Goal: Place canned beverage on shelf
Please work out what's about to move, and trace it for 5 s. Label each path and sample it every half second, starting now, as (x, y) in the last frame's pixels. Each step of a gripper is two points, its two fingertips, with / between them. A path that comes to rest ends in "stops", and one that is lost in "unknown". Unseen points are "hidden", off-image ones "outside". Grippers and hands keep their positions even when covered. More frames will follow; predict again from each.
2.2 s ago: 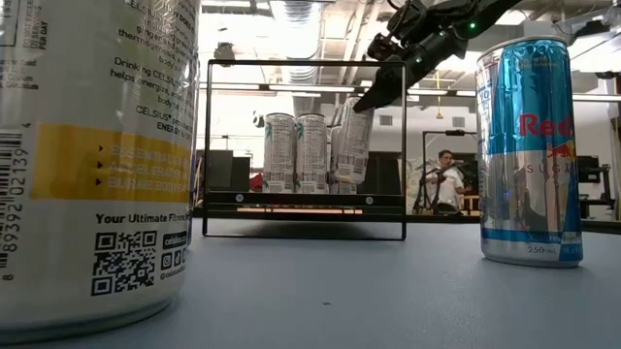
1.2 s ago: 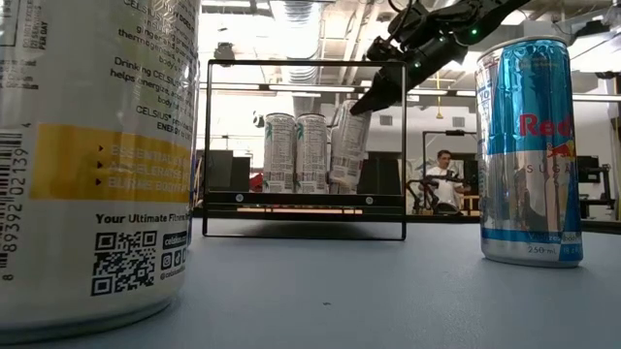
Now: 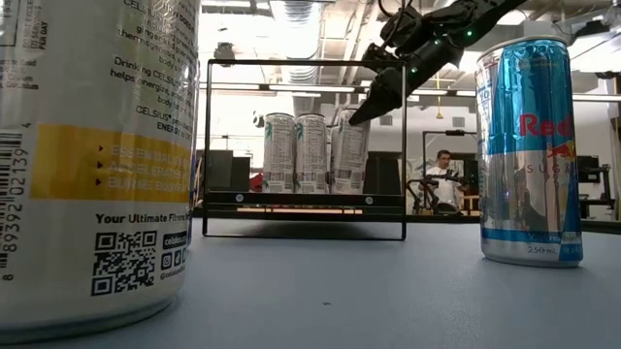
robot's right gripper: (350, 119)/(350, 121) (350, 118)/(351, 122) (348, 116)/(350, 121) (346, 103)/(349, 110) (365, 85)/(364, 92) (393, 134)/(393, 134) (362, 136)/(362, 136) (370, 126)/(370, 126) outside outside outside

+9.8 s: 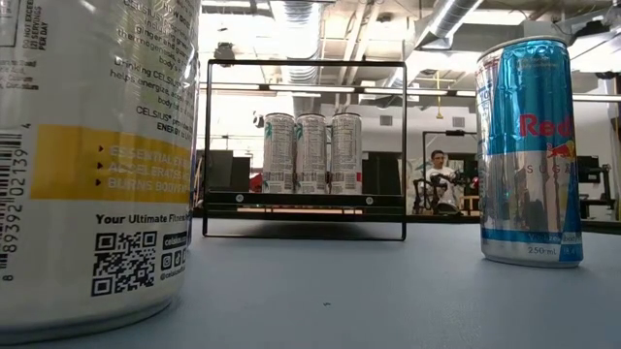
robot's right gripper: outside outside outside outside outside outside outside outside/(619, 4) outside/(605, 10) outside outside

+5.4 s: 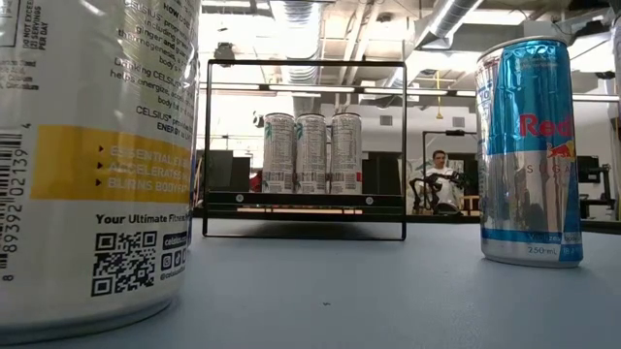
white Celsius Tropical Vibe can: (619, 102) (594, 128) (512, 140) (450, 155) (419, 178) (422, 179) stops
robot's right gripper: outside outside (486, 87)/(505, 89) (431, 130)/(454, 130) (408, 141)/(433, 143) (398, 119)/(424, 127) (438, 48)/(431, 60) (441, 88)/(418, 91) (438, 130)/(407, 126) (432, 137)/(402, 134) (429, 148)/(402, 145)

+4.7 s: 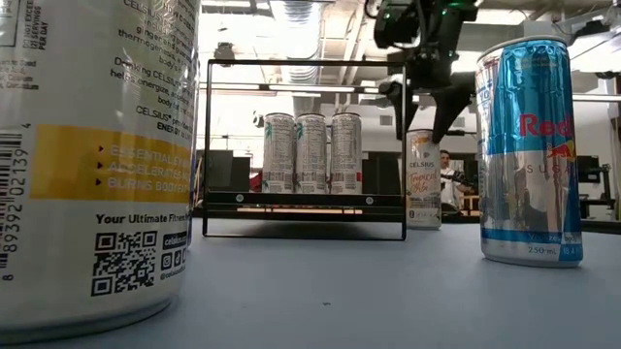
white Celsius Tropical Vibe can: (423, 179) (426, 180) (428, 180) (431, 180) (422, 181) (417, 181) (416, 181) (418, 181) (420, 181) (415, 181) (409, 180)
robot's right gripper: (430, 142)/(400, 139) (430, 148)/(408, 146) (423, 149)/(426, 149) (422, 149)/(431, 151) (413, 142)/(416, 145) (419, 141)/(402, 140) (416, 148)/(408, 148) (410, 151)/(425, 153) (411, 151)/(429, 155) (417, 145)/(423, 154) (414, 146)/(411, 152)

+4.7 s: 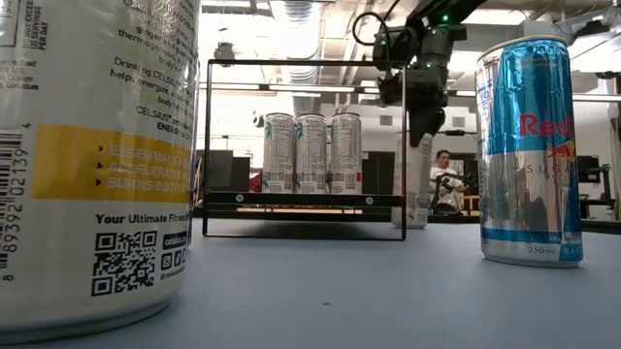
white Celsius Tropical Vibe can: (412, 180) (408, 180) (405, 180) (405, 180) (407, 180) (415, 177) (432, 156) (392, 104) (343, 112) (346, 126) (343, 143)
robot's right gripper: (411, 144)/(417, 153) (414, 146)/(402, 150) (412, 149)/(390, 148) (417, 151)/(384, 145) (418, 154)/(389, 152) (419, 164)/(401, 162) (429, 144)/(430, 145) (390, 77)/(397, 87) (342, 95)/(347, 102) (344, 108)/(349, 113) (341, 128)/(343, 131)

